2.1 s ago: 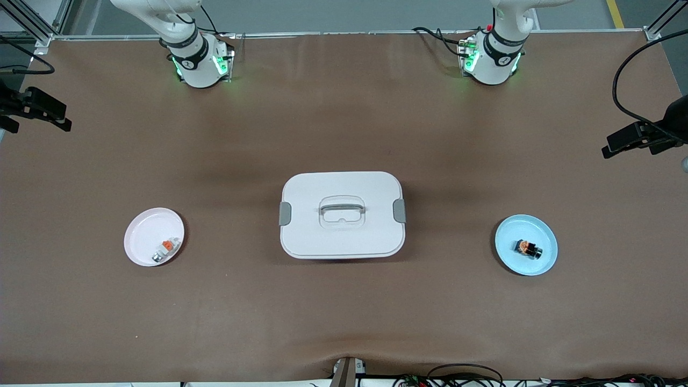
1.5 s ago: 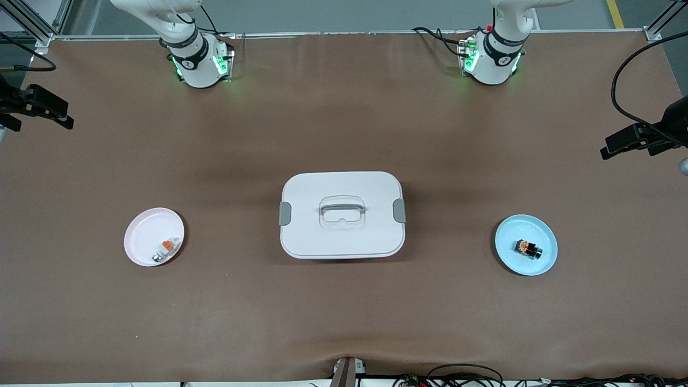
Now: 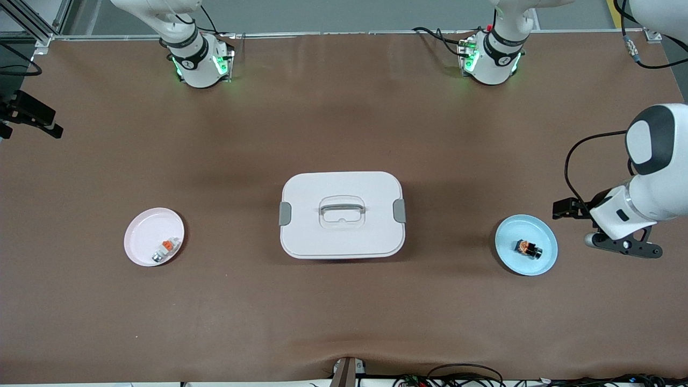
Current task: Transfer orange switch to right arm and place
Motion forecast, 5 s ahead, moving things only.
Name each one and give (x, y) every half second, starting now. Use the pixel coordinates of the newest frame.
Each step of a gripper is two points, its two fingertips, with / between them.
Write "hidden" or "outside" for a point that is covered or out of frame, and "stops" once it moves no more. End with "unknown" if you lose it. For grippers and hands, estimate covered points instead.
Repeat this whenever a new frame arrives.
black and orange switch: (529, 249) (529, 249) (529, 249) (529, 249) (529, 249) (529, 249) (529, 249) (526, 248) (527, 246) (543, 233) (560, 219)
robot's left gripper: (556, 216)/(593, 224) (543, 232)/(577, 239) (535, 240)/(566, 251) (529, 248)/(558, 257) (522, 247)/(551, 256) (519, 246)/(546, 255) (518, 246)/(544, 255) (516, 249)/(537, 256) (516, 250)/(537, 255) (527, 250)/(550, 254) (547, 233)/(571, 233)

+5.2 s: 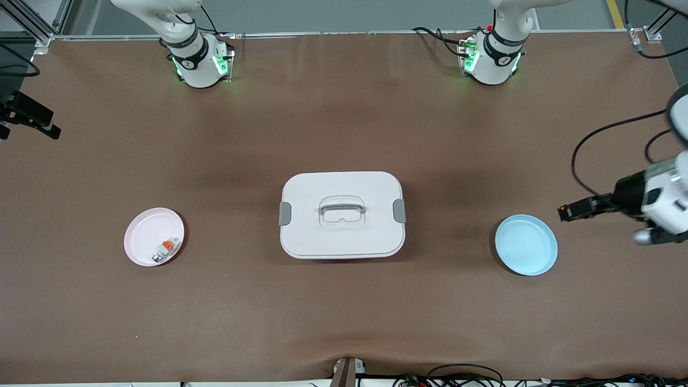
black and orange switch: (568, 213) (581, 188) (588, 160) (568, 123) (522, 88) (448, 93) (373, 97) (339, 98) (323, 104) (308, 107) (300, 107)
robot's left gripper: (565, 215)/(588, 212) (593, 191)/(603, 179) (590, 177)/(585, 156) (580, 145)/(565, 115) (524, 112)/(512, 78) (453, 113)/(447, 80) (371, 121)/(370, 91) (335, 114)/(338, 87) (320, 125)/(324, 98) (307, 121)/(312, 95) (299, 123)/(306, 98)
robot's right gripper: (9, 135)/(57, 135) outside/(48, 139) outside/(42, 140) (0, 126)/(47, 129) (16, 121)/(51, 121) (75, 114)/(90, 102) (121, 106)/(134, 97) (161, 101)/(176, 95) (195, 76)/(224, 69) (240, 70)/(275, 71) (256, 83)/(293, 88)

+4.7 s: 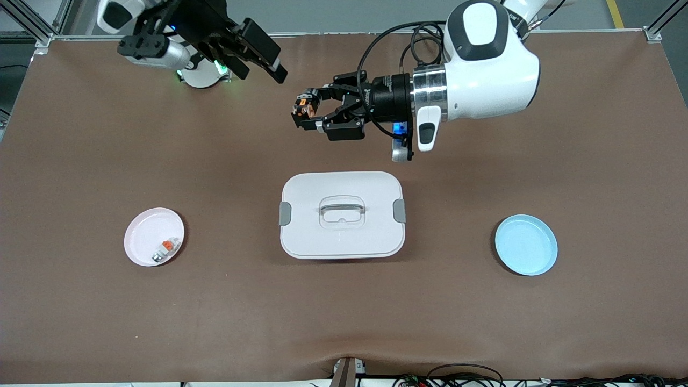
black and orange switch: (303, 106) (299, 107) (298, 108) (298, 109) (298, 110) (298, 110) (298, 110) (298, 111) (297, 113) (295, 117) (295, 118)
robot's right gripper: (249, 75)/(284, 78) (261, 88)/(298, 94) (276, 107)/(314, 115) (275, 109)/(313, 117) (285, 101)/(325, 108) (284, 105)/(322, 112) (292, 110)/(316, 115) (297, 112)/(313, 114) stops

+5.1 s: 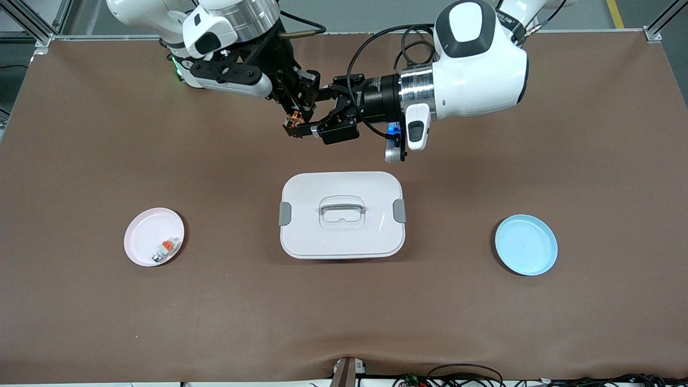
black and orange switch: (295, 118) (274, 129) (242, 138) (195, 154) (158, 171) (140, 188) (134, 200) (137, 206) (139, 214) (142, 223) (146, 228)
robot's left gripper: (299, 129)/(308, 98) (301, 128)/(314, 100) (339, 112)/(359, 88) (470, 120)/(487, 92) (597, 147)/(613, 120) (668, 142)/outside outside (676, 160)/outside (619, 173)/(663, 161) (612, 159)/(659, 153) (616, 132)/(665, 129)
robot's right gripper: (295, 114)/(309, 117) (271, 119)/(286, 120) (234, 132)/(250, 127) (179, 150)/(192, 140) (144, 172)/(153, 160) (129, 196)/(135, 183) (126, 206)/(130, 194) (128, 212)/(131, 201) (133, 218)/(137, 208) (134, 229)/(138, 219) (140, 234)/(144, 225)

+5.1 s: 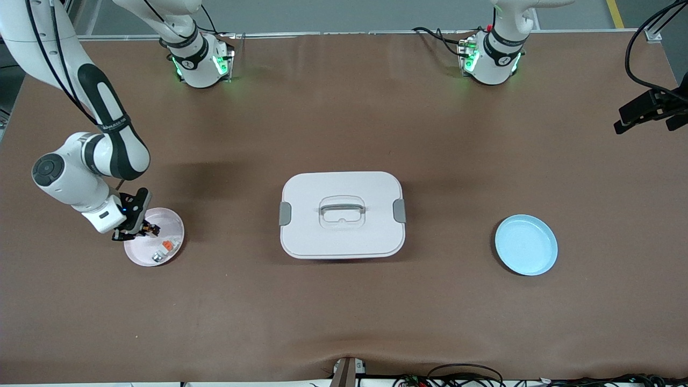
robot's left gripper: (617, 130)/(666, 127) (611, 134)/(658, 131) (615, 138)/(662, 135) (616, 145)/(663, 141) (610, 152)/(656, 148) (608, 152)/(653, 149) (608, 152)/(653, 149) (607, 152)/(653, 149) (607, 152)/(653, 149) (609, 148)/(655, 145) (610, 142)/(657, 139)
robot's right gripper: (140, 234)/(144, 225) (145, 235)/(148, 225) (137, 239)/(145, 219) (125, 234)/(137, 206) (95, 224)/(120, 198) (77, 199)/(111, 184) (40, 181)/(79, 175) (14, 163)/(55, 164) (10, 142)/(54, 141) (11, 132)/(55, 130) (7, 133)/(52, 131)

